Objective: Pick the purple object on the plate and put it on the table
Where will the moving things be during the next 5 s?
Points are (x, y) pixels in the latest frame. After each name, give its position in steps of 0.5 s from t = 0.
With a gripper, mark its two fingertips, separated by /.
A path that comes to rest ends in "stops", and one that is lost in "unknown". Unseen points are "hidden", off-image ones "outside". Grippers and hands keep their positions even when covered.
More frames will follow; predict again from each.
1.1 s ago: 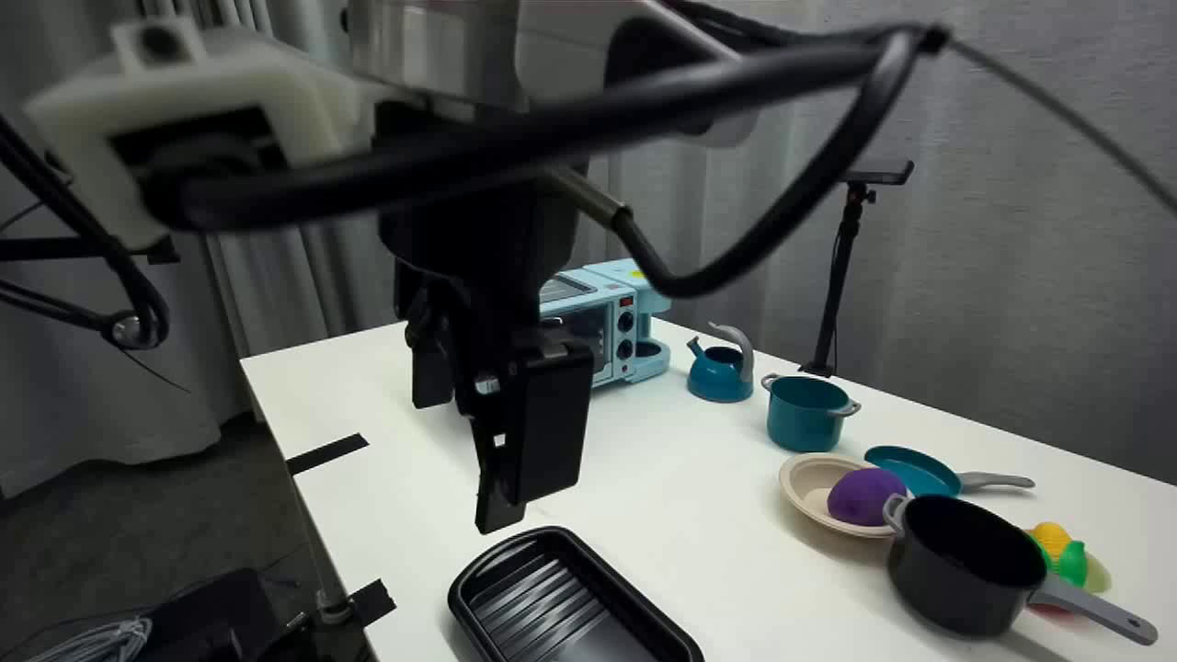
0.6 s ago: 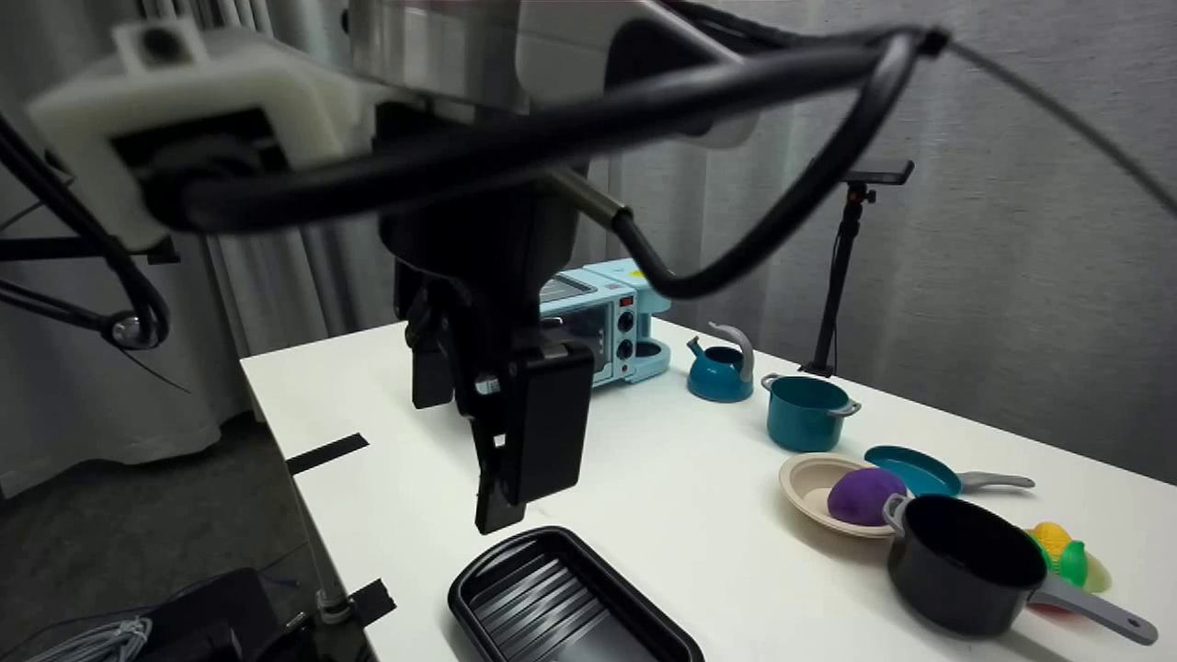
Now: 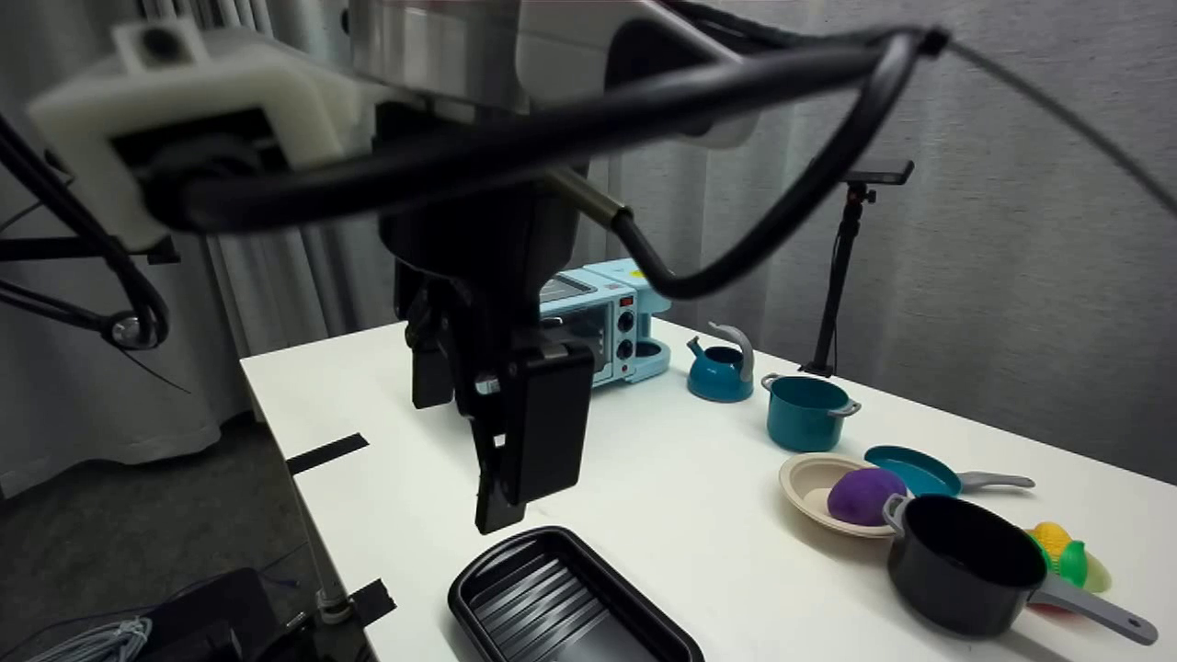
purple plush eggplant: (866, 498) (866, 498) (866, 498) (866, 498) (866, 498) (866, 498) (857, 495) (847, 481) (846, 461) (801, 493) (748, 533)
robot gripper: (498, 526)/(430, 403) (573, 472)/(501, 377) (647, 418)/(572, 351) (727, 380)/(650, 337) (830, 405)/(757, 364) (891, 451)/(818, 409) (889, 496)/(829, 457) (870, 502)/(827, 471) (859, 478)/(829, 455) (815, 508)/(786, 484) (766, 546)/(735, 521)

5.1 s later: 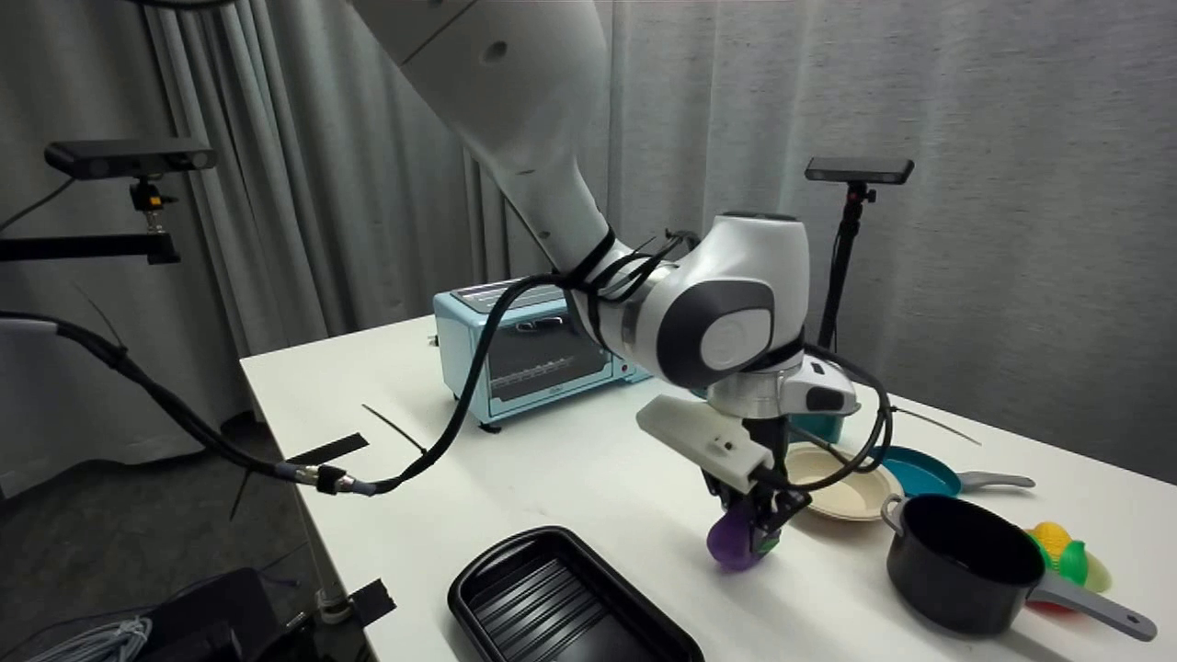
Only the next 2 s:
purple plush eggplant: (741, 539) (714, 553) (688, 568) (677, 573) (678, 572)
robot gripper: (760, 552)/(728, 526) (740, 566)/(693, 531) (720, 581)/(658, 535) (714, 558)/(642, 511) (716, 509)/(639, 468)

